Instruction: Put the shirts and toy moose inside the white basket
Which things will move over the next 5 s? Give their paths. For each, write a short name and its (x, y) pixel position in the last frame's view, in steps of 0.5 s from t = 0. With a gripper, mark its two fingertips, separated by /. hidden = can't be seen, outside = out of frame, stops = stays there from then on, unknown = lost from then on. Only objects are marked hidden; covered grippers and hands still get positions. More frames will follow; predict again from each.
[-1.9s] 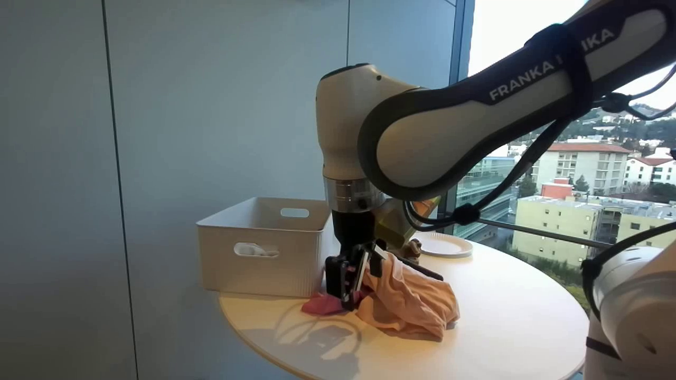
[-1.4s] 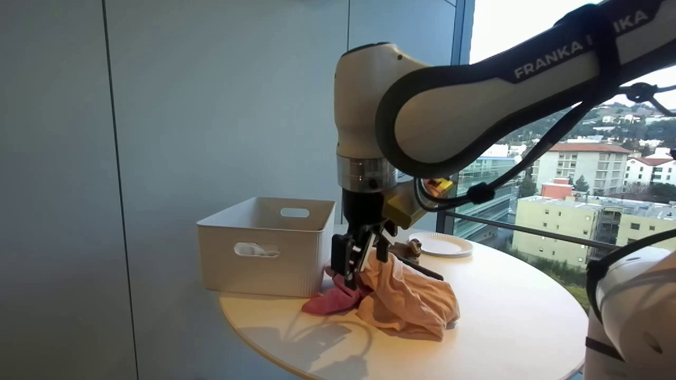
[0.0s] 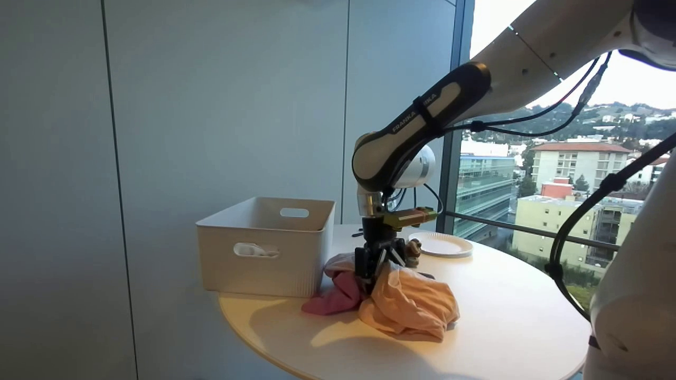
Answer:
peach shirt: (399, 296) (397, 296) (391, 281) (404, 251) (368, 175) (335, 129) (317, 160) (305, 205) (297, 225) stops
pink shirt: (338, 294) (338, 294) (337, 291) (337, 273) (311, 209) (291, 169) (285, 193) (276, 236) (272, 250) stops
gripper: (397, 282)/(373, 293) (388, 291)/(376, 297) (378, 270)/(373, 273) (391, 235)/(385, 240) (373, 156)/(367, 161) (329, 97)/(322, 101) (309, 142)/(304, 146) (303, 174)/(290, 184) (303, 168)/(284, 182) (317, 153)/(290, 169) (389, 139)/(360, 149)

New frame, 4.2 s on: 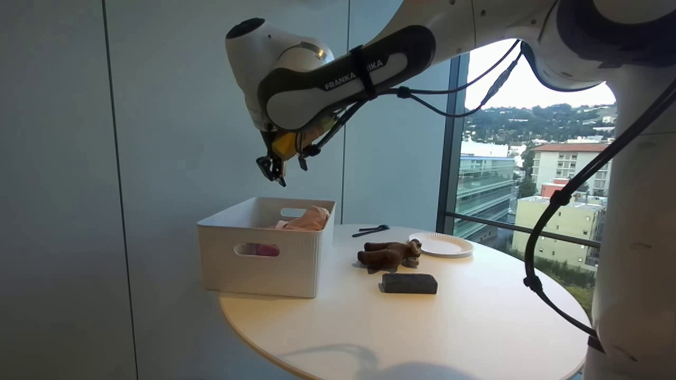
brown toy moose: (390, 254) (390, 254) (390, 254) (390, 254) (390, 254) (391, 255) (393, 257) (396, 258) (399, 256) (403, 254) (409, 248)
gripper: (303, 168)/(284, 182) (343, 140)/(315, 153) (406, 154)/(377, 162) (406, 198)/(380, 208) (401, 208)/(376, 217) (404, 219)/(379, 229) (417, 261)/(394, 269) (414, 267)/(404, 269) (412, 267)/(409, 267) (415, 260)/(413, 261) (420, 250)/(417, 251)

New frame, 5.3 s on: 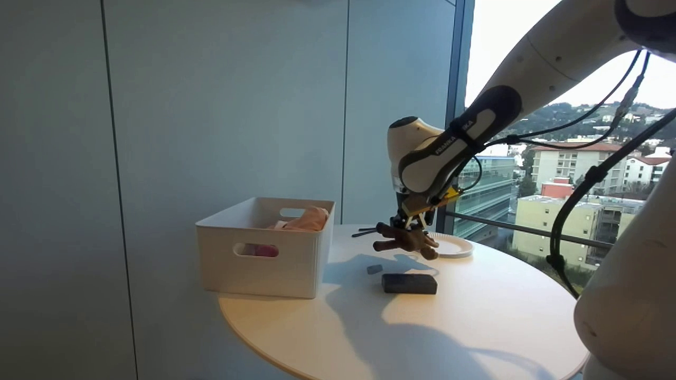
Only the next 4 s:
brown toy moose: (408, 240) (402, 216) (371, 190) (332, 184) (313, 211) stops
gripper: (416, 237)/(414, 238) (415, 209)/(412, 211) (384, 180)/(382, 181) (343, 167)/(341, 168) (316, 188)/(314, 190) (320, 176)/(306, 191) (356, 169)/(333, 186) (414, 191)/(386, 202) (412, 193)/(385, 204)

